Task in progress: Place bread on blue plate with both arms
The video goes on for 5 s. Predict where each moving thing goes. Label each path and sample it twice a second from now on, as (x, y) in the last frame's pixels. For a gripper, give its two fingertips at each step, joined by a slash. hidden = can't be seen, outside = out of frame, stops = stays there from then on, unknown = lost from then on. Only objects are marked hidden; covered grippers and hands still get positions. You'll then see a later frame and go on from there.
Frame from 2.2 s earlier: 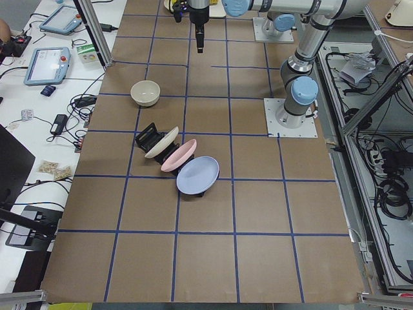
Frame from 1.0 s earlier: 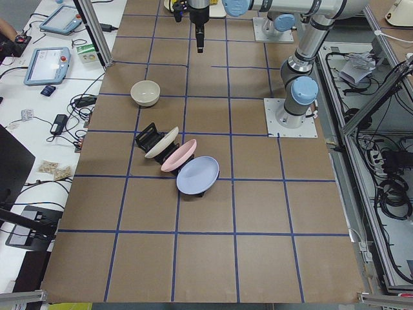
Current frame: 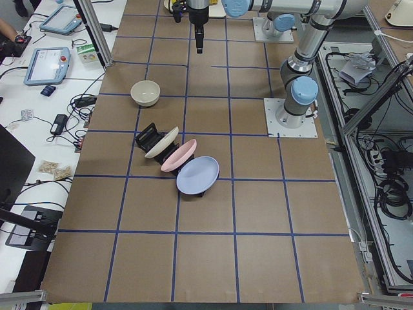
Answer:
robot's left gripper: (200, 54)/(199, 40) (200, 54)/(199, 40) (200, 54)/(199, 40) (196, 65)/(194, 51) (199, 99)/(193, 83) (206, 133)/(197, 115) (209, 169)/(200, 149) (204, 190)/(196, 170) (203, 194)/(196, 176) (207, 197)/(201, 180) (210, 197)/(204, 184)
robot's right gripper: outside outside outside outside outside outside outside outside outside (207, 2)/outside (207, 5)/outside

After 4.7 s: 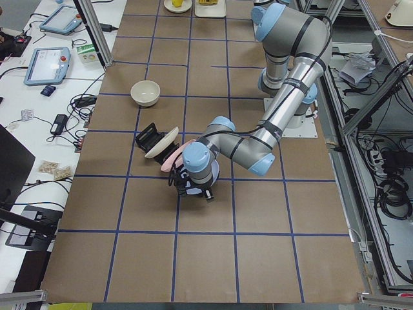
blue plate: (197, 175) (197, 175) (198, 175) (202, 174) (208, 171) (220, 161) (207, 135) (194, 109) (179, 83) (170, 63) (179, 63)
robot's left gripper: (209, 197)/(203, 182) (209, 196)/(205, 186) (209, 190)/(208, 189) (209, 189)/(209, 189) (213, 187)/(213, 187) (226, 179)/(226, 179) (231, 156)/(231, 156) (195, 116)/(195, 116) (177, 80)/(177, 80) (179, 71)/(179, 71) (187, 71)/(187, 71)
robot's right gripper: (207, 3)/outside (207, 5)/outside (207, 5)/outside (207, 5)/outside (206, 4)/(206, 1) (206, 1)/(206, 1) outside outside outside outside outside

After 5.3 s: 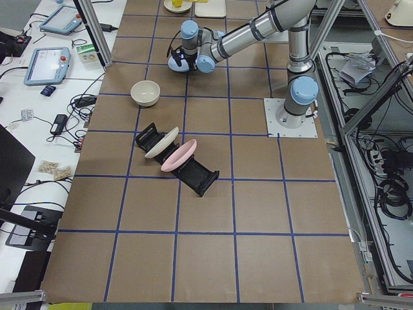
robot's left gripper: (191, 70)/(191, 70) (192, 72)/(192, 72) (190, 72)/(186, 65) (178, 67)/(171, 53) (176, 69)/(172, 56) (187, 58)/(184, 44) (196, 62)/(194, 49) (200, 61)/(199, 48) stops
robot's right gripper: (195, 1)/(195, 0) (193, 6)/(193, 5) (189, 19)/(189, 18) (183, 35)/(184, 34) (181, 55)/(182, 54) (184, 61)/(185, 58) (179, 49)/(180, 41) (179, 11)/(178, 3) outside outside outside

